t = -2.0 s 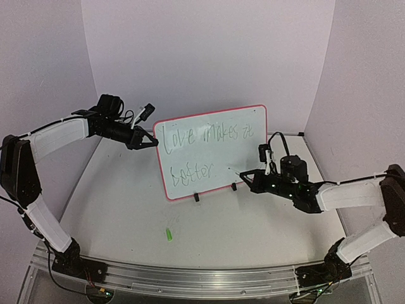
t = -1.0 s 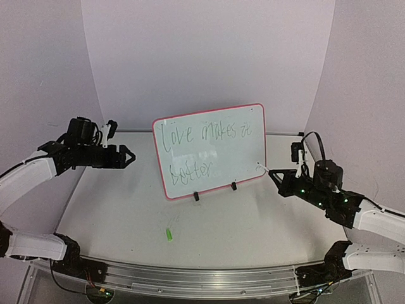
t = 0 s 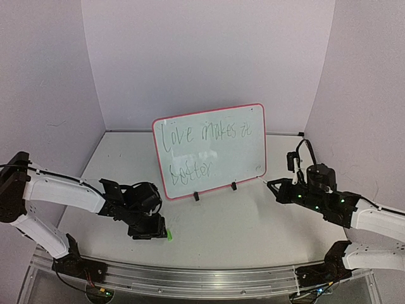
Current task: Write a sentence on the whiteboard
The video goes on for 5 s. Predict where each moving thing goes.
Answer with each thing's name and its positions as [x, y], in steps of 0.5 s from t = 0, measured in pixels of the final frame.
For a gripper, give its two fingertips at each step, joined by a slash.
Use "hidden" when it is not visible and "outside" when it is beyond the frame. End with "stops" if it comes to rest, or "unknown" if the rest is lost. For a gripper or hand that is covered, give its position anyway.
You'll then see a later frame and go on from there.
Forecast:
white marker pen: [269, 184] [269, 186] [269, 188] [269, 191] [268, 192] [262, 197] [251, 205] [239, 213] [232, 219] [227, 224] [225, 225]
green marker cap: [169, 234] [172, 235] [175, 236] hidden hidden hidden hidden [199, 234] [201, 234] [203, 235] [204, 236]
left gripper: [166, 236]/[165, 231] [178, 235]/[176, 230] [187, 235]/[186, 230] [187, 242]/[188, 237] [185, 244]/[187, 240] [184, 242]/[186, 239] [189, 241]/[190, 237] [194, 239]/[193, 235] [197, 239]/[196, 235] [200, 240]/[199, 236] [200, 241]/[199, 237]
right gripper: [266, 185]/[268, 182] [266, 187]/[268, 184] [266, 188]/[267, 185] [265, 190]/[266, 188] [264, 192]/[266, 189] [260, 195]/[262, 194] [251, 202]/[252, 203] [242, 209]/[243, 212] [235, 215]/[237, 218] [230, 219]/[232, 223] [227, 220]/[229, 224]

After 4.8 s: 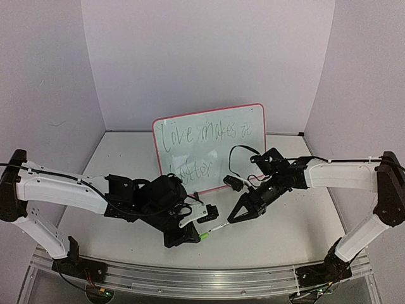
white marker pen: [225, 224] [223, 227] [220, 229] [215, 232] [212, 233] [212, 233] [212, 233] [213, 231] [208, 223] [181, 211] [153, 201]
green marker cap: [204, 236] [203, 237] [203, 237] [199, 239] [198, 240] [200, 240] [200, 240] [200, 238] [195, 233] [172, 223] [155, 217]
left gripper: [200, 241]/[199, 237] [200, 241]/[199, 237] [200, 241]/[199, 237] [196, 244]/[195, 240] [195, 245]/[194, 241] [197, 244]/[196, 241] [197, 244]/[196, 240] [198, 242]/[196, 239] [192, 238]/[191, 234] [170, 228]/[169, 224] [148, 217]/[146, 214]
right gripper: [227, 220]/[230, 224] [226, 222]/[229, 225] [224, 224]/[227, 227] [216, 227]/[218, 231] [211, 230]/[213, 233] [210, 231]/[213, 234] [210, 230]/[212, 233] [209, 228]/[212, 232] [224, 206]/[224, 204] [251, 179]/[250, 175] [274, 169]/[272, 165]

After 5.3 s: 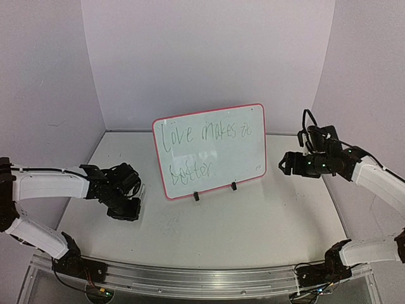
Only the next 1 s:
white marker pen: [142, 196] [147, 191] [151, 193]
left gripper: [139, 212]/[137, 209] [144, 198]/[142, 192] [124, 170]/[123, 160]
right gripper: [282, 170]/[278, 165] [288, 174]/[283, 167] [298, 176]/[294, 166]

